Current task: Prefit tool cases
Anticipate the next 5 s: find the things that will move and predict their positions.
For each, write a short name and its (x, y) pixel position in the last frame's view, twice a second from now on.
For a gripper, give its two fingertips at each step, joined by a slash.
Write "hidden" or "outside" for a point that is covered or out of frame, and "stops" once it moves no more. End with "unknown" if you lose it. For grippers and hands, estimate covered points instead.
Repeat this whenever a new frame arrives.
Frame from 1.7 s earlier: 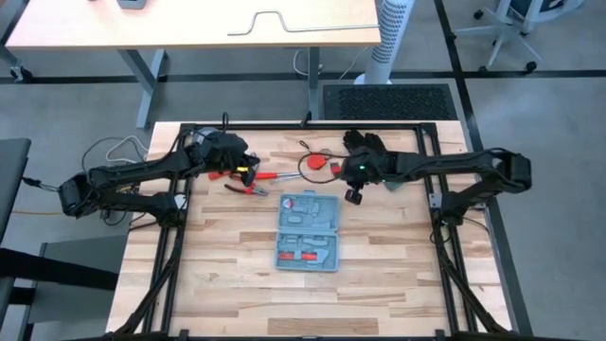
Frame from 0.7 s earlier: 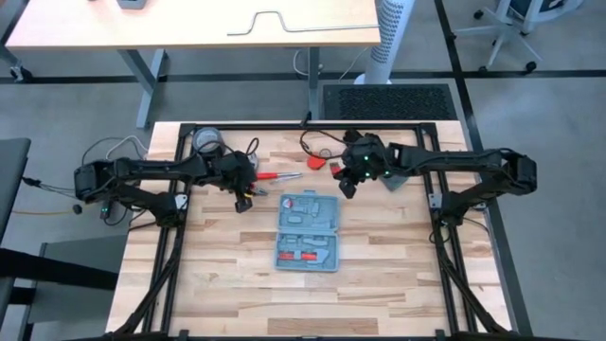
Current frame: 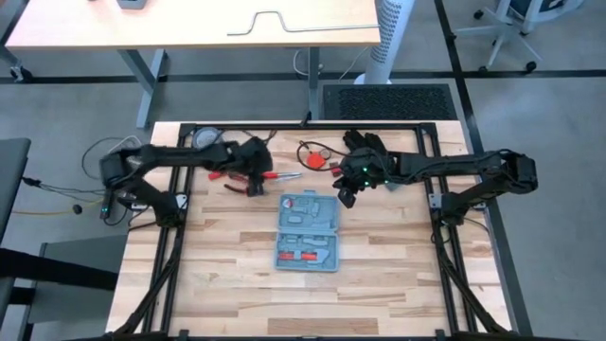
red-handled screwdriver: (277, 175) (282, 184) (288, 192) (293, 201) (298, 234) (303, 260) stops
left gripper: (264, 182)/(264, 170) (269, 189)/(269, 179) (274, 197)/(274, 189) (278, 205)/(278, 198) (285, 238)/(285, 232) (291, 265)/(291, 258) (293, 263)/(293, 257) (294, 266)/(294, 260) (293, 263)/(293, 252) (289, 227)/(289, 217) (289, 219)/(289, 214)
right gripper: (332, 187)/(333, 184) (336, 187)/(337, 184) (340, 188)/(341, 185) (344, 189)/(345, 186) (345, 198)/(346, 195) (347, 205)/(347, 203) (347, 205)/(347, 202) (347, 207)/(347, 205) (339, 219)/(339, 216) (329, 259)/(329, 256) (326, 271)/(325, 268)

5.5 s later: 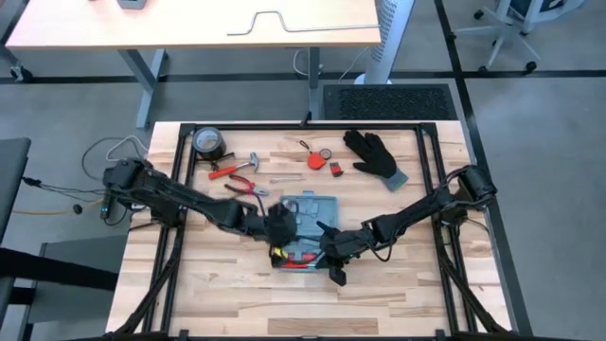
left gripper: (294, 246)/(294, 243) (297, 260)/(297, 258) (298, 266)/(298, 263) (298, 265)/(298, 262) (297, 264)/(297, 261) (297, 250)/(297, 248) (293, 218)/(293, 215) (287, 188)/(287, 177) (278, 170)/(278, 155) (279, 178)/(279, 165) (282, 185)/(282, 177)
right gripper: (318, 267)/(317, 264) (319, 268)/(318, 265) (319, 266)/(318, 263) (319, 262)/(318, 259) (318, 258)/(317, 256) (320, 246)/(319, 243) (323, 230)/(323, 227) (323, 211)/(323, 209) (323, 196)/(323, 193) (324, 190)/(325, 187) (325, 190)/(326, 187)

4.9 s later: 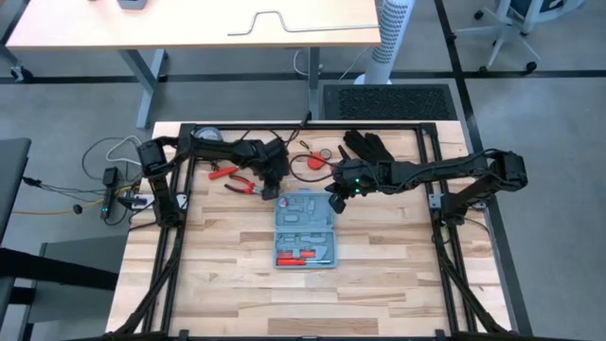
slim silver tool: (286, 180) (289, 188) (292, 195) (299, 222) (304, 233) (304, 231) (306, 229) (307, 229) hidden hidden hidden
left gripper: (281, 184)/(281, 175) (283, 191)/(283, 185) (286, 198)/(286, 194) (291, 223)/(291, 220) (296, 235)/(296, 232) (296, 233)/(296, 230) (297, 231)/(297, 228) (298, 231)/(298, 228) (304, 235)/(304, 232) stops
right gripper: (325, 189)/(326, 187) (326, 193)/(327, 190) (327, 197)/(328, 194) (334, 206)/(335, 203) (343, 215)/(343, 212) (343, 216)/(344, 213) (340, 215)/(341, 212) (332, 220)/(332, 217) (323, 235)/(323, 232) (322, 239)/(322, 236) (321, 241)/(321, 238)

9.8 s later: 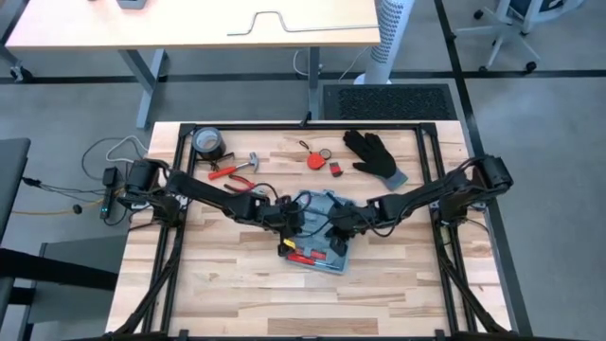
left gripper: (299, 232)/(299, 229) (299, 210)/(299, 207) (289, 206)/(289, 202) (281, 219)/(282, 215) (276, 211)/(277, 208) (266, 175)/(267, 172) (259, 172)/(259, 167) (252, 168)/(251, 162) (246, 165)/(245, 158) (246, 165)/(245, 158) (250, 170)/(248, 159)
right gripper: (325, 236)/(325, 233) (343, 218)/(343, 215) (345, 207)/(344, 205) (329, 210)/(329, 207) (330, 196)/(330, 193) (330, 178)/(330, 175) stops

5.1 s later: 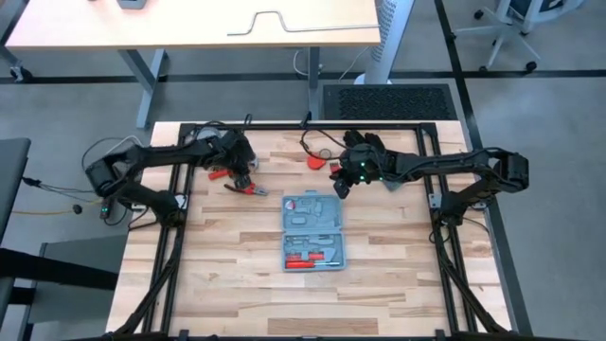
red-handled hammer: (235, 169) (235, 169) (236, 171) (240, 178) (258, 200) (276, 222) (289, 232) (300, 240) (312, 247) stops
left gripper: (251, 171)/(249, 159) (249, 173)/(247, 159) (249, 172)/(246, 162) (253, 175)/(249, 169) (272, 196)/(268, 190) (292, 217)/(288, 211) (303, 229)/(300, 223) (312, 240)/(311, 233) (321, 250)/(321, 243) stops
right gripper: (329, 179)/(329, 176) (330, 176)/(331, 173) (330, 175)/(331, 172) (331, 176)/(332, 173) (336, 186)/(338, 181) (342, 195)/(344, 189) (347, 198)/(349, 191) (351, 199)/(354, 192) (356, 200)/(358, 193) stops

